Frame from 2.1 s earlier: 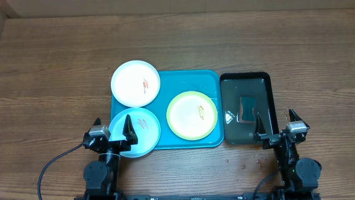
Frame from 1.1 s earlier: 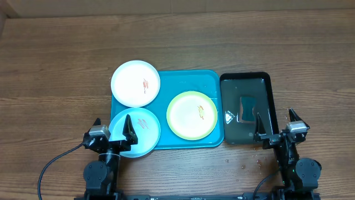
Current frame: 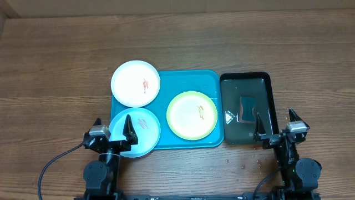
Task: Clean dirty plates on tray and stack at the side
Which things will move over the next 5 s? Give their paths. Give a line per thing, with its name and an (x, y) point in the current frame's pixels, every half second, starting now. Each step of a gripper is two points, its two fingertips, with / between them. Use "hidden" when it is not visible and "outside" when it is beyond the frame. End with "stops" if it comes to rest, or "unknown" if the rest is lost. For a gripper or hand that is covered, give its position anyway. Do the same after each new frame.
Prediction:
robot's left gripper: (100, 119)/(127, 116) (115, 117)/(141, 120) (104, 113)/(134, 115) (122, 92)/(138, 87) (144, 88)/(151, 86) (149, 103)/(159, 102) (158, 107)/(169, 105) (161, 115)/(171, 113) (164, 116)/(171, 114) (165, 118)/(168, 117) (168, 115)/(169, 115)
robot's right gripper: (258, 114)/(289, 110) (247, 120)/(273, 111) (259, 114)/(288, 106) (254, 90)/(277, 94) (251, 100)/(272, 106) (254, 109)/(276, 115) (252, 113)/(271, 118) (252, 106)/(270, 110) (246, 104)/(263, 107) stops

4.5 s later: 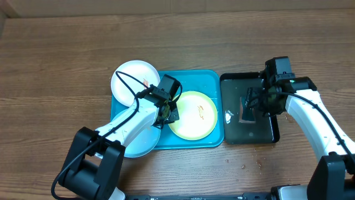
yellow plate: (192, 116) (193, 112) (194, 109) (194, 109) (193, 109) (192, 109) (191, 108) (190, 108) (192, 107) (194, 107) (192, 105)
green sponge: (247, 109) (247, 109) (247, 109) (248, 108) (250, 107) (252, 105) (253, 105) (253, 106) (253, 109) (247, 101) (233, 86)
robot's left gripper: (165, 118)/(168, 117) (168, 115)/(169, 115) (168, 114)/(168, 114) (168, 114)/(168, 114) (167, 114)/(169, 113) (166, 113)/(166, 113) (162, 115)/(166, 113) (164, 113)/(164, 113) (168, 110)/(168, 110) (169, 110)/(169, 110) (164, 110)/(164, 110)
robot's right gripper: (246, 103)/(264, 106) (245, 102)/(265, 106) (241, 107)/(257, 109) (242, 112)/(255, 114) (248, 114)/(250, 114) (253, 104)/(254, 104) (254, 102)/(255, 102) (253, 107)/(254, 107) (253, 105)/(253, 105) (252, 99)/(252, 99) (221, 88)/(221, 88)

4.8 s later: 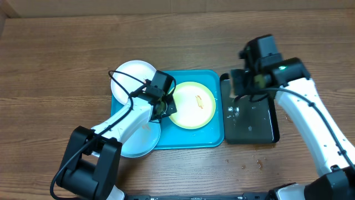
green sponge: (237, 84) (224, 89) (212, 95) (201, 100) (194, 101) (203, 97) (242, 100) (247, 102) stops
robot's right gripper: (237, 87)/(237, 87) (207, 93)/(207, 93) (205, 97)/(205, 97) (203, 100)/(203, 100) (187, 111)/(187, 111) (206, 99)/(206, 99) (245, 98)/(246, 98) (241, 108)/(255, 108) (260, 86)/(284, 93) (282, 82)/(307, 93) (284, 73)/(309, 84)

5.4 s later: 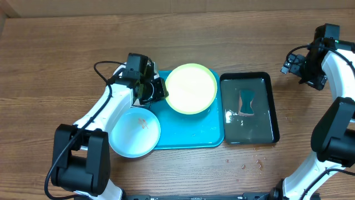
yellow plate: (191, 89) (199, 79) (214, 77) (235, 79) (255, 81) (259, 88) (259, 89) (243, 87) (202, 80) (161, 74) (116, 73)
robot's left gripper: (167, 94)/(167, 94) (170, 81)/(170, 81) (185, 73)/(185, 73) (201, 74)/(201, 74) (224, 82)/(224, 82) (241, 85)/(241, 85) (241, 85)/(241, 85) (229, 92)/(229, 92) (186, 82)/(186, 82) (130, 81)/(130, 81) (96, 84)/(96, 84)

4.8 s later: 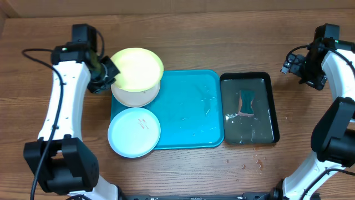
yellow plate: (137, 69) (84, 78) (64, 91) (81, 97) (87, 96) stops
light blue plate: (134, 132) (134, 132) (134, 132) (134, 132) (134, 132) (134, 132) (134, 132) (134, 131) (139, 128) (163, 122) (185, 113)
white plate: (135, 83) (135, 83) (135, 83) (135, 83) (135, 83) (135, 83) (135, 83) (135, 81) (135, 77) stops
robot's left gripper: (111, 82)/(111, 82) (65, 94)/(65, 94) (46, 109)/(46, 109) (67, 115)/(67, 115) (71, 118)/(78, 109) (90, 119)/(100, 109) (104, 137)/(115, 131) (110, 141)/(110, 141) (115, 141)/(116, 141) (137, 132)/(137, 132) (164, 119)/(164, 119)

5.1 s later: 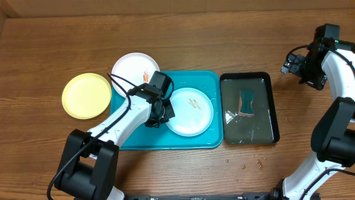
robot's right gripper: (284, 72)/(309, 84) (284, 73)/(309, 84) (284, 72)/(309, 84) (284, 72)/(309, 84) (268, 80)/(282, 89) (242, 100)/(260, 102) (239, 101)/(256, 102) (235, 96)/(258, 98) (236, 103)/(260, 105) (243, 116)/(254, 117) (240, 109)/(254, 110)

